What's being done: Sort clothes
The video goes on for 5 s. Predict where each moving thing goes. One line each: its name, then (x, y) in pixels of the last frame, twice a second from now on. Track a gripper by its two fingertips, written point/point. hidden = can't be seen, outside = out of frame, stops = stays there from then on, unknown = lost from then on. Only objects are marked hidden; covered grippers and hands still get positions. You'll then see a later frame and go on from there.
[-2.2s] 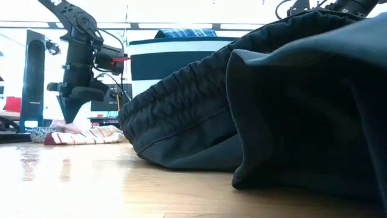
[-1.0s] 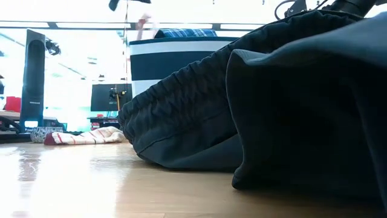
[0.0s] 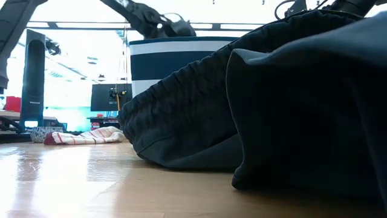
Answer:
red-striped cream sock: (86, 137) (86, 137) (86, 137) (86, 137) (86, 137) (86, 137) (101, 110) (140, 30) hidden hidden hidden
robot's left gripper: (197, 99)/(197, 98) (196, 107)/(200, 104) (184, 51)/(188, 47) (129, 20)/(132, 16) (99, 90)/(103, 88) (80, 143)/(86, 143) (99, 104)/(99, 104) (140, 14)/(141, 14) (190, 29)/(191, 29) (183, 32)/(187, 28) (146, 11)/(146, 5)

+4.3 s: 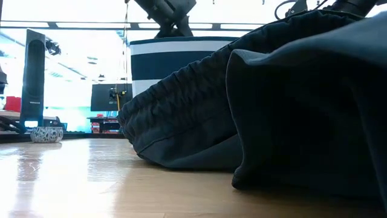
dark gray shorts: (272, 109) (272, 109) (272, 109) (272, 109) (272, 109) (274, 106) (280, 98) (231, 75) (226, 57) (236, 41) (245, 33)
robot's left gripper: (192, 47)/(196, 44) (160, 18)/(162, 12) (126, 20)/(124, 12) (128, 53)/(126, 48) (122, 67)/(118, 61) (124, 65)/(120, 59) (125, 64)/(121, 59) (125, 65)/(121, 59) (126, 64)/(122, 59) stops
robot's right gripper: (287, 81)/(289, 86) (288, 81)/(289, 86) (277, 71)/(279, 80) (256, 97)/(259, 104) (293, 109)/(295, 116) (291, 120)/(291, 120) outside outside outside outside outside

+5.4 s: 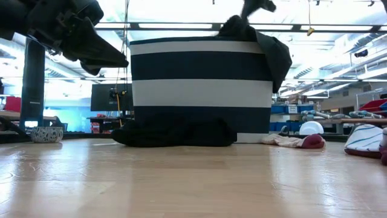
dark gray shorts: (251, 51) (249, 61) (248, 61) (247, 61) (247, 61) (247, 61) (247, 61) (247, 61) (246, 57) (238, 48) (221, 50)
robot's right gripper: (243, 19)/(243, 19) (229, 77)/(229, 77) (212, 118)/(217, 118) (219, 54)/(225, 58) (264, 8)/(269, 14) (283, 37)/(287, 43) (277, 66)/(282, 70) (270, 62)/(275, 64) (268, 41)/(268, 41) (236, 7)/(236, 7) (196, 30)/(197, 30)

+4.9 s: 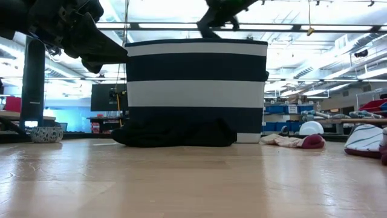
dark gray shorts: (221, 50) (221, 52) (230, 44) (232, 42) (232, 42) (232, 42) (232, 42) (232, 42) (232, 42) hidden hidden
cream sock with maroon toe: (293, 141) (293, 141) (293, 141) (293, 141) (293, 141) (293, 141) (296, 126) (289, 70) (255, 17) hidden hidden
robot's right gripper: (199, 24)/(200, 24) (197, 36)/(202, 40) (239, 23)/(244, 28) (258, 28)/(264, 32) (294, 63)/(300, 65) (299, 127)/(306, 129) (305, 142)/(305, 142) (298, 46)/(298, 46) (247, 1)/(247, 1) (215, 70)/(217, 70) (204, 106)/(211, 108)

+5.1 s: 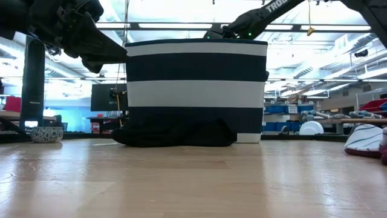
maroon and white garment: (379, 144) (379, 144) (379, 144) (379, 144) (379, 144) (368, 145) (291, 138) (254, 133) (233, 103) (227, 123) (227, 132)
robot's left gripper: (129, 60)/(126, 54) (133, 49)/(130, 43) stops
robot's right gripper: (203, 106)/(211, 108) (215, 44)/(221, 50) outside/(261, 7) (324, 58)/(331, 68) (386, 112)/outside outside (255, 149)/(255, 149) (226, 114)/(227, 116) (220, 63)/(220, 64) (219, 56)/(220, 60) (301, 63)/(301, 63)

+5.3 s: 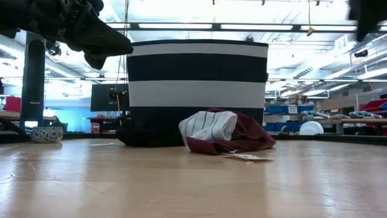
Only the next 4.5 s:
rose pink cloth: hidden hidden hidden (340, 133) (270, 81) (200, 30) hidden hidden (206, 41) (199, 40)
robot's right gripper: (363, 35)/(362, 37) outside outside (333, 86)/(333, 86) outside outside (196, 53)/(196, 53) (202, 112)/(202, 112) (202, 94)/(206, 96) (224, 46)/(229, 48)

